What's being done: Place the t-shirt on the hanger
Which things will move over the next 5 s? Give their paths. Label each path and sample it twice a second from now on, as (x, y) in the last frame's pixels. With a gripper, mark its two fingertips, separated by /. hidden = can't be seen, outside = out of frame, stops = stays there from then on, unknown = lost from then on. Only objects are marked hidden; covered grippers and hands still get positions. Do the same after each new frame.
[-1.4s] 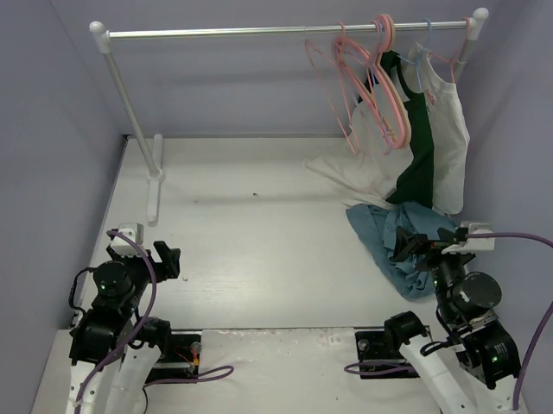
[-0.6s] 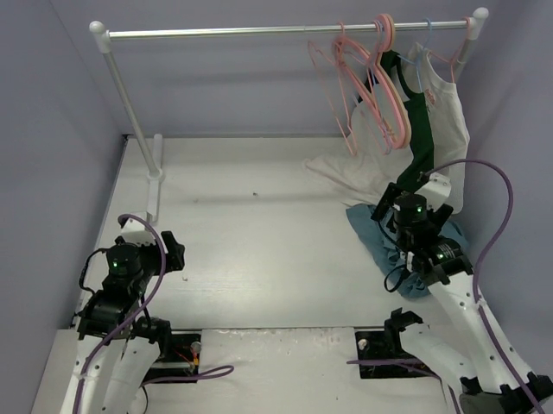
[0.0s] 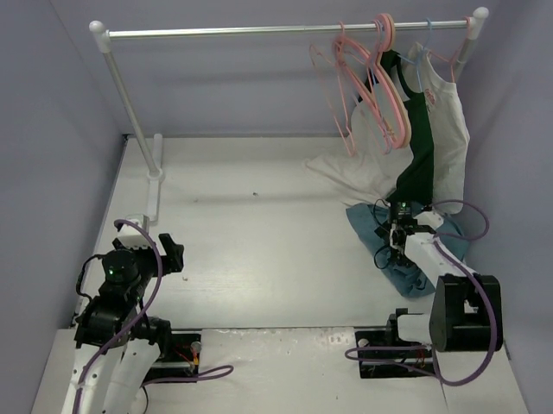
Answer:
blue t-shirt: (406, 247) (360, 245) (315, 244) (269, 243) (225, 241) (225, 241) (225, 241) (213, 246) (201, 250) stops
robot's left gripper: (156, 249)/(180, 246) (156, 249)/(180, 246) (152, 249)/(176, 245) (151, 249)/(175, 245) (174, 247)/(193, 245) (223, 239)/(242, 239) (233, 224)/(233, 224) (155, 210)/(174, 207) (206, 217)/(223, 224) (225, 227)/(240, 235) (231, 232)/(233, 234)
robot's right gripper: (387, 239)/(403, 257) (367, 219)/(368, 220) (263, 189)/(264, 188) (260, 187)/(282, 176) (299, 240)/(302, 238) (298, 239)/(313, 234) (295, 241)/(311, 235) (294, 241)/(309, 235) (291, 243)/(307, 237) (291, 246)/(307, 239) (287, 249)/(302, 242)

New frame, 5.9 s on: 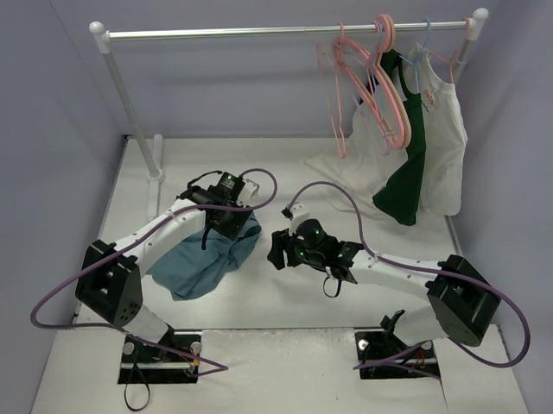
blue t-shirt: (201, 253) (201, 253) (201, 253) (200, 251) (199, 248) (215, 208) (233, 165) (249, 178) (262, 219) (262, 223) (262, 223)
robot's left gripper: (223, 228)/(235, 234) (226, 234)/(236, 241) (230, 232)/(231, 232) (217, 218)/(217, 218) (215, 223)/(215, 223) (214, 222)/(215, 222) (185, 128)/(185, 128) (176, 118)/(177, 118) (209, 209)/(209, 209) (223, 208)/(233, 207) (195, 194)/(214, 194)
robot's right gripper: (269, 257)/(283, 251) (273, 260)/(288, 253) (271, 260)/(285, 254) (245, 261)/(259, 256) (236, 260)/(250, 255) (241, 254)/(241, 254) (256, 160)/(257, 159) (294, 115)/(295, 114) (304, 205)/(305, 205) (307, 214)/(314, 210) (308, 162)/(330, 151)

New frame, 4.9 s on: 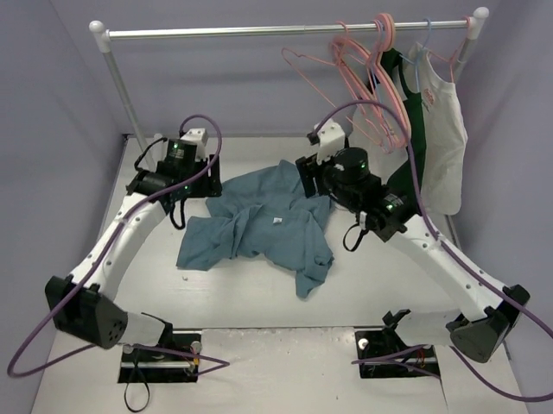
thin pink hanger: (339, 87) (338, 88) (338, 88) (337, 89) (336, 89) (332, 85) (327, 84) (343, 136) (345, 167) (331, 176) (317, 185)
robot's left gripper: (200, 189)/(219, 188) (185, 211)/(208, 212) (183, 211)/(208, 213) (184, 211)/(208, 213) (185, 212)/(209, 213) (186, 212)/(210, 214) (186, 213)/(210, 214) (213, 209)/(232, 211) (246, 218)/(257, 220) (245, 222)/(248, 223) (231, 209)/(231, 209)
robot's right gripper: (303, 173)/(324, 163) (348, 105)/(374, 94) (340, 117)/(357, 110) (344, 123)/(356, 119) (344, 122)/(353, 119) (345, 120)/(346, 120) (344, 122)/(345, 121) (353, 189)/(353, 188) (357, 203)/(358, 203) (355, 208)/(355, 208) (338, 220)/(339, 220)

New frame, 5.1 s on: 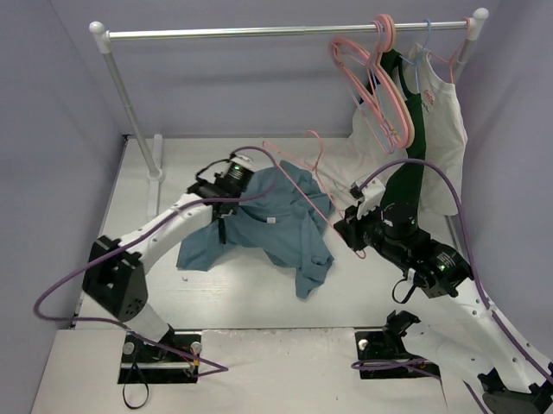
blue t-shirt: (262, 221) (256, 218) (252, 217) (252, 217) (252, 216) (255, 210) (256, 209) (257, 212) (257, 215) (254, 215) (250, 216)
thin pink hanger: (314, 186) (297, 203) (278, 219) (269, 221) (260, 220) (263, 200) (265, 193) (263, 196) (262, 199) (260, 204) (259, 209)
robot's left gripper: (220, 203)/(220, 203) (202, 196)/(202, 196) (196, 188)/(196, 188) (200, 191)/(200, 191) (207, 184)/(207, 184) (231, 176)/(231, 176) (240, 175)/(240, 175) (242, 171)/(251, 178) (213, 170)/(234, 186) (215, 166)/(235, 183) (234, 186)/(238, 192)
robot's right gripper: (335, 225)/(336, 224) (316, 243)/(317, 242) (308, 250)/(308, 250) (298, 251)/(299, 251) (284, 251)/(285, 250) (278, 230)/(279, 229) (287, 213)/(288, 213) (287, 219)/(287, 218) (285, 223)/(285, 222) stops

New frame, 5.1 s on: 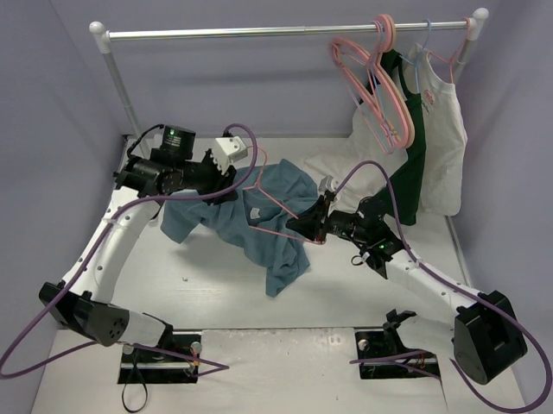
blue t-shirt: (249, 216) (245, 220) (244, 221) (244, 226) (245, 229) stops
thin pink hanger: (258, 210) (254, 213) (251, 215) (253, 221) (247, 222) (238, 223) (229, 224) stops
robot's left gripper: (235, 192)/(237, 195) (232, 199)/(233, 201) (234, 198)/(236, 201) (242, 205)/(243, 206) (227, 217)/(228, 218) (217, 219)/(218, 219) stops
robot's right gripper: (285, 224)/(285, 224) (283, 222)/(283, 222) (281, 222)/(281, 221) (279, 219)/(282, 211) (293, 191)/(303, 186) (277, 215)/(280, 214) (257, 237)/(264, 235) (251, 226)/(261, 223) (249, 228)/(259, 226) (259, 225)/(259, 225) (292, 198)/(292, 198)

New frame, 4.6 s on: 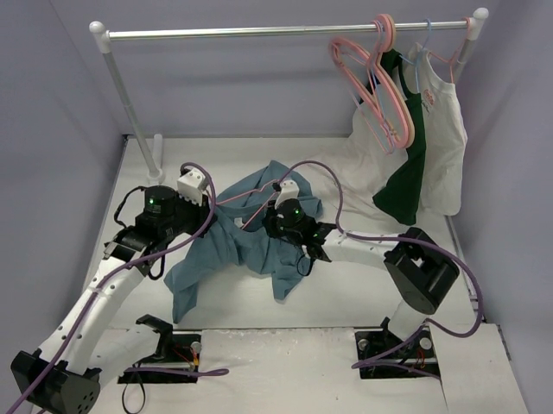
blue t-shirt: (245, 234) (247, 231) (250, 227) (250, 225) (251, 223) (251, 220) (252, 224) (253, 228) (252, 227) (254, 222) (257, 228)
thin pink hanger: (224, 224) (229, 224) (232, 223) (236, 219) (238, 215) (241, 205) (247, 214) (250, 223) (250, 224) (251, 214) (251, 228)
robot's left gripper: (215, 216)/(216, 216) (217, 219)/(218, 219) (221, 222)/(222, 223) (215, 211)/(216, 212) (223, 219)/(224, 219) (237, 169)/(238, 169) (243, 189)/(244, 190) (244, 221)/(244, 221) (245, 222)/(245, 223) (247, 199)/(248, 200) (244, 221)/(245, 222)
robot's right gripper: (264, 221)/(265, 221) (294, 197)/(294, 197) (297, 182)/(297, 181) (293, 184)/(294, 183) (294, 171)/(294, 171) (281, 142)/(282, 142) (278, 164)/(278, 163) (283, 197)/(283, 197) (286, 191)/(286, 191) (277, 200)/(280, 191) (286, 194)/(295, 176)

